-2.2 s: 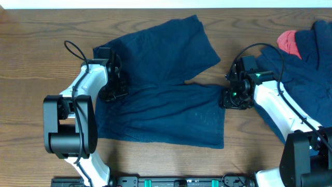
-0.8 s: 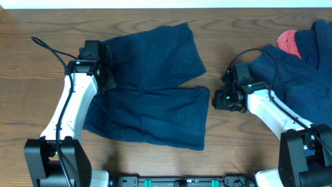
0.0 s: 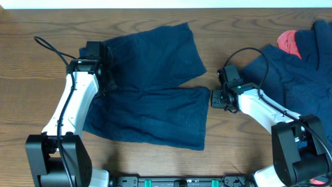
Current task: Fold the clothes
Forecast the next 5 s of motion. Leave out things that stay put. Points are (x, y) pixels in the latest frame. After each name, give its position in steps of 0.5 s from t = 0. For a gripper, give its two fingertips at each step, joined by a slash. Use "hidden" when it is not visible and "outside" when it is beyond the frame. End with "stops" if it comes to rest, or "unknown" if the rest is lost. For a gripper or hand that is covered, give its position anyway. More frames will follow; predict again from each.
robot's right gripper: (214, 101)/(221, 102) (208, 102)/(215, 103) (202, 101)/(209, 101) (204, 100)/(211, 100) (202, 100)/(209, 100) (201, 98)/(207, 98) (203, 98)/(205, 98) (194, 97)/(197, 97) (219, 98)/(222, 98) (212, 99)/(215, 99) (203, 101)/(206, 101)

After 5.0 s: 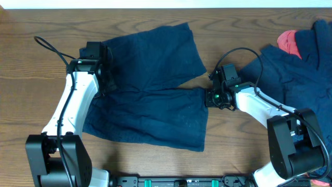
navy blue shorts: (147, 91) (147, 91) (147, 92) (146, 92) (148, 91) (150, 90) (150, 90) (150, 91) (148, 94) (149, 98) (164, 98)
robot's left gripper: (99, 90)/(100, 89) (99, 90)/(100, 89) (99, 90)/(100, 89) (94, 91)/(95, 90) (86, 95)/(87, 95) (87, 97)/(90, 96) (94, 98)/(107, 93) (104, 101)/(104, 101) (82, 110)/(82, 110) (78, 113)/(90, 105) (87, 111)/(99, 103)
robot's right gripper: (204, 101)/(206, 101) (201, 99)/(202, 99) (196, 101)/(198, 101) (198, 100)/(200, 100) (206, 98)/(208, 98) (208, 99)/(210, 99) (208, 99)/(210, 99) (209, 99)/(210, 99) (210, 100)/(212, 100) (211, 100)/(213, 101) (233, 102)/(234, 102)

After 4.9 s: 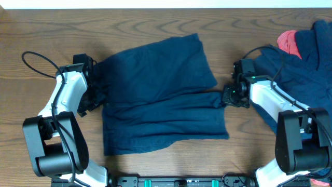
navy blue shorts: (159, 98) (182, 99) (182, 99) (182, 99) (181, 95) stops
robot's left gripper: (84, 113)/(96, 105) (99, 103)/(113, 95) (114, 79)/(123, 75) (121, 88)/(129, 85) (121, 66)/(128, 63) (108, 78)/(120, 73) (110, 118)/(123, 110) (115, 146)/(127, 134) (122, 149)/(131, 137) (127, 142)/(127, 141) (128, 142)/(128, 141)
robot's right gripper: (229, 102)/(230, 102) (250, 108)/(253, 110) (252, 113)/(255, 115) (252, 114)/(256, 115) (249, 114)/(253, 116) (252, 100)/(257, 101) (255, 108)/(260, 110) (235, 117)/(246, 120) (232, 117)/(243, 120) (234, 121)/(244, 124) (230, 139)/(240, 145)

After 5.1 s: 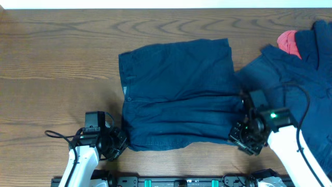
navy blue shorts: (181, 95) (181, 95) (181, 95) (178, 90) (175, 84) (175, 78) (175, 76) (175, 75) (175, 75) (175, 75) (175, 81)
robot's left gripper: (128, 142)/(128, 141) (128, 142)/(128, 141) (128, 142)/(128, 142) (123, 145)/(123, 145) (117, 123)/(118, 123) (108, 84)/(108, 83) (106, 68)/(108, 66) (98, 65)/(105, 60) (109, 70)/(116, 66) (122, 84)/(129, 81) (121, 95)/(129, 92)
robot's right gripper: (229, 141)/(237, 148) (228, 141)/(233, 150) (236, 142)/(236, 142) (243, 132)/(243, 132) (247, 87)/(247, 87) (232, 53)/(232, 53) (227, 47)/(227, 47) (218, 44)/(237, 49) (232, 63)/(241, 65) (216, 80)/(230, 83) (220, 93)/(227, 94)

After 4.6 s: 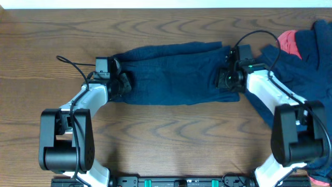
navy blue shorts: (175, 75) (175, 83) (174, 92) (173, 100) (171, 101) (167, 101) (165, 100) (165, 100) (167, 101) (166, 101) (159, 102)
robot's left gripper: (122, 85)/(129, 82) (121, 99)/(128, 96) (122, 125)/(130, 121) (113, 98)/(124, 93) (109, 95)/(120, 90) (102, 102)/(112, 95) (90, 111)/(109, 98) (98, 121)/(116, 109) (112, 116)/(115, 114) (112, 115)/(112, 115) (107, 101)/(108, 101)
robot's right gripper: (214, 84)/(227, 86) (224, 97)/(229, 98) (227, 105)/(232, 106) (219, 88)/(226, 89) (217, 89)/(224, 90) (216, 90)/(224, 91) (216, 90)/(224, 91) (216, 91)/(224, 92) (217, 91)/(224, 92) (213, 90)/(217, 90) (182, 93)/(182, 93)

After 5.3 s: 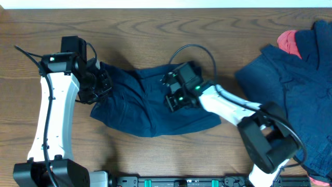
navy blue shorts: (154, 101) (150, 102) (154, 102) (158, 95) (165, 89) (172, 83) (179, 77) (180, 81) (182, 84) (184, 86) (186, 87)
robot's left gripper: (110, 91)/(110, 91) (118, 84)/(118, 84) (128, 83)/(129, 83) (128, 76)/(129, 76) (147, 68)/(148, 68) (159, 58)/(160, 58) (164, 56)/(165, 56) (172, 66)/(173, 66) (178, 67)/(179, 67) (189, 73)/(190, 73) (199, 81)/(207, 80)
robot's right gripper: (163, 104)/(163, 104) (140, 111)/(140, 111) (132, 103)/(133, 103) (169, 94)/(173, 93) (201, 98)/(204, 97) (197, 100)/(200, 99) (181, 102)/(185, 101) (189, 98)/(194, 98) (212, 90)/(217, 90) stops

